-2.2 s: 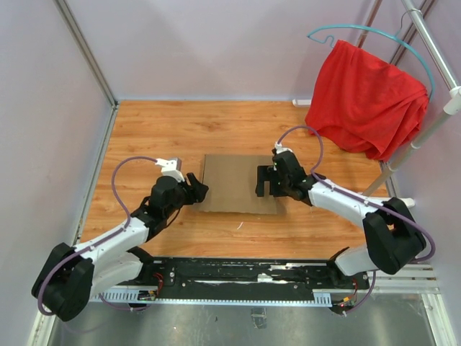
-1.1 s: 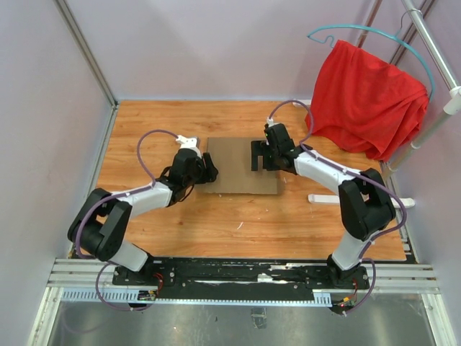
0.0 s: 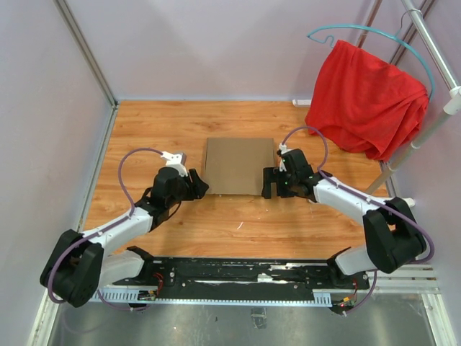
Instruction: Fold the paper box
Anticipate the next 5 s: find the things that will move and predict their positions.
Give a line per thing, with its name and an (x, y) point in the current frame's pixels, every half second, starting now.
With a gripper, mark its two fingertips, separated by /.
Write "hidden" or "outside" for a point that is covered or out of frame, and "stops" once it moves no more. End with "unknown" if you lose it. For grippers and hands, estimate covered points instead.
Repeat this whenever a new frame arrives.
robot's right gripper: (263, 194)/(285, 192) (259, 192)/(281, 188) (258, 189)/(280, 185) (257, 190)/(279, 186) (255, 192)/(277, 188) stops

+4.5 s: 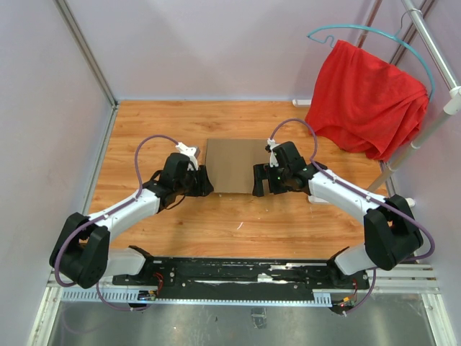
robot's right gripper: (253, 193)/(275, 190) (253, 192)/(274, 189) (254, 193)/(275, 189) (256, 197)/(277, 194) (255, 196)/(276, 192) (252, 196)/(273, 193) (252, 195)/(273, 192) (252, 196)/(273, 193) (255, 196)/(277, 192) (259, 194)/(281, 190) (240, 141)/(254, 137)

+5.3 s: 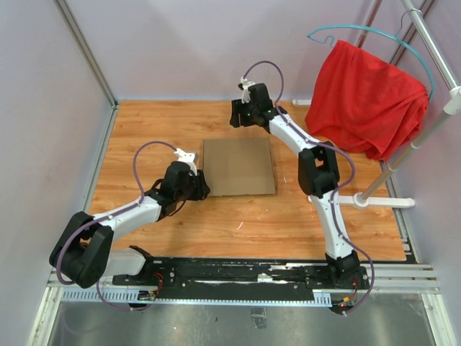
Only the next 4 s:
brown cardboard box: (238, 167) (239, 167) (242, 181) (240, 186) (239, 187) (236, 186) (235, 177) stops
robot's left gripper: (201, 188)/(209, 189) (205, 195)/(212, 195) (198, 190)/(204, 190) (197, 191)/(201, 191) (224, 229)/(226, 229) (242, 217)/(245, 218) (252, 201)/(256, 201) (244, 193)/(251, 194) (207, 177)/(230, 182)
robot's right gripper: (231, 123)/(242, 121) (235, 136)/(244, 135) (242, 153)/(249, 152) (242, 156)/(248, 155) (243, 157)/(249, 156) (233, 163)/(239, 162) (226, 150)/(233, 148) (236, 146)/(243, 144) (251, 145)/(273, 141)

